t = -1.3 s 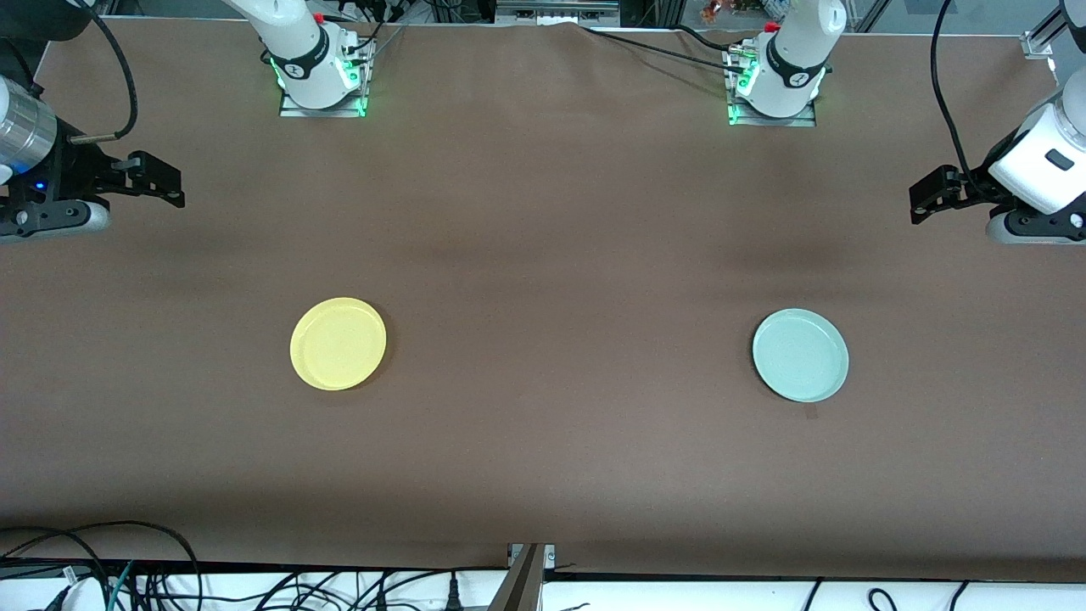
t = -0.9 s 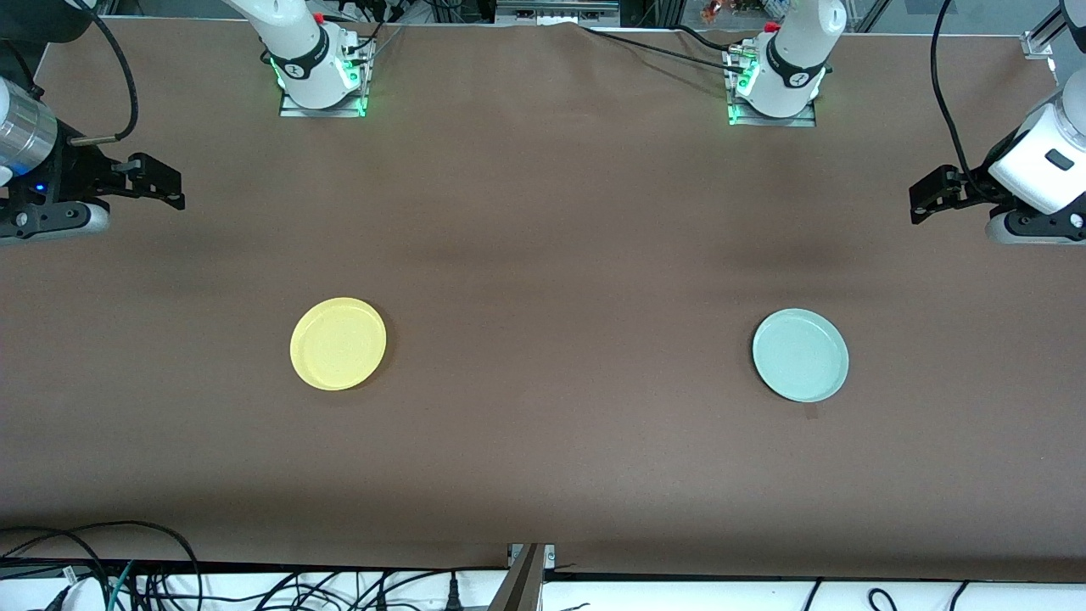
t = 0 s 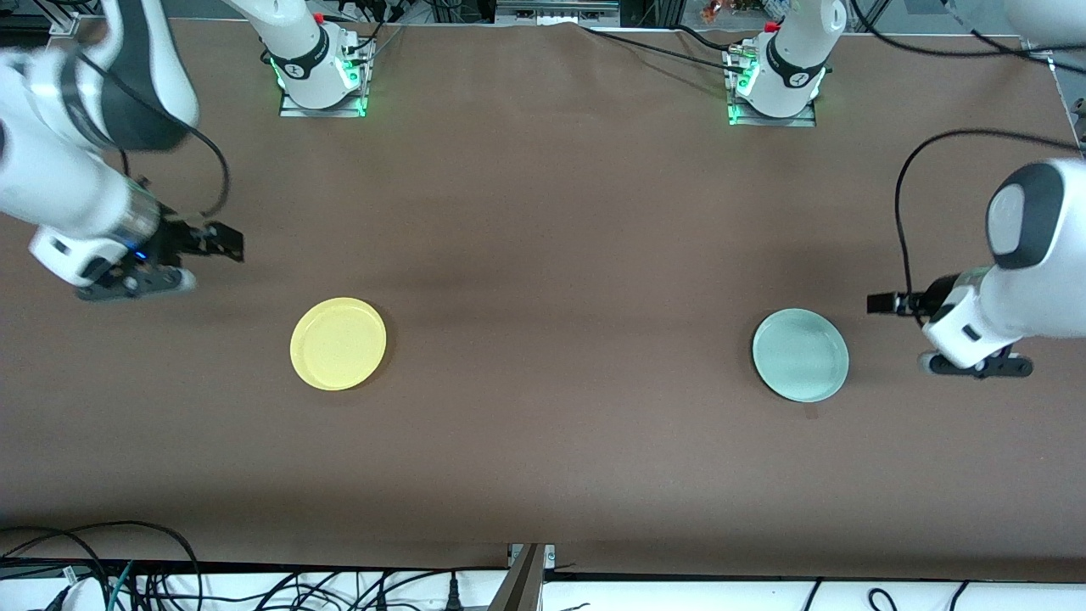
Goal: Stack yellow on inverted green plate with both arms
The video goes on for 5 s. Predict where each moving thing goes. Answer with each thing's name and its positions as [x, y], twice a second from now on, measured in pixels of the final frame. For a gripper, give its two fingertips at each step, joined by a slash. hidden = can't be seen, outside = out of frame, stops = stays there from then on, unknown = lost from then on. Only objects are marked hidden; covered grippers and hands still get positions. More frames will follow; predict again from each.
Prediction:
yellow plate: [338, 343] [338, 343] [338, 343] [338, 343] [338, 344] [342, 349] [348, 356] [350, 358] [352, 357] [353, 356] [400, 346]
pale green plate: [801, 355] [801, 355] [801, 355] [791, 356] [796, 350] [776, 338] [744, 323] [711, 311] [679, 301] [646, 290] [631, 290]
robot's left gripper: [870, 306]/[926, 308] [837, 366]/[883, 385] [813, 371]/[853, 392] [819, 375]/[831, 381] [833, 373]/[834, 374] [843, 362]/[845, 363] [783, 340]/[784, 341] [711, 307]/[712, 308] [663, 280]/[664, 280] [619, 274]/[634, 272] [551, 285]/[595, 280]
robot's right gripper: [176, 263]/[234, 255] [247, 330]/[293, 324] [259, 347]/[297, 343] [269, 354]/[298, 354] [283, 354]/[296, 354] [293, 351]/[294, 351] [298, 357]/[298, 357] stops

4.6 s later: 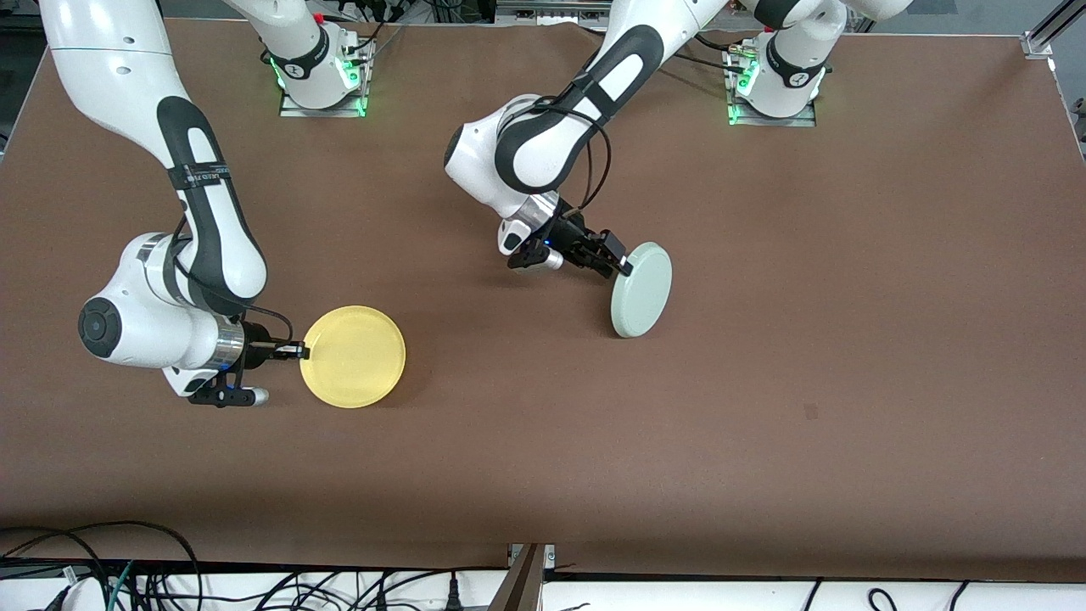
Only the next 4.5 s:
yellow plate: [353, 356] [408, 345] [463, 333] [519, 319] [577, 291] [616, 274] [611, 282] stops
pale green plate: [641, 289] [629, 290] [616, 291] [606, 292] stops
robot's left gripper: [610, 272]/[629, 270] [546, 288]/[591, 282] [634, 341]/[690, 332] [808, 349]/[871, 338] [915, 277]/[985, 272] [933, 212]/[1005, 210] [901, 210]/[972, 212] [907, 209]/[977, 214] [903, 212]/[973, 217] [904, 224]/[974, 231]
robot's right gripper: [303, 354]/[304, 354] [304, 354]/[304, 354] [340, 348]/[341, 348] [486, 299]/[486, 299] [577, 252]/[578, 253] [572, 258]/[573, 259] [569, 267]/[571, 268] [529, 273]/[561, 285] [379, 271]/[434, 277] [247, 219]/[306, 218]

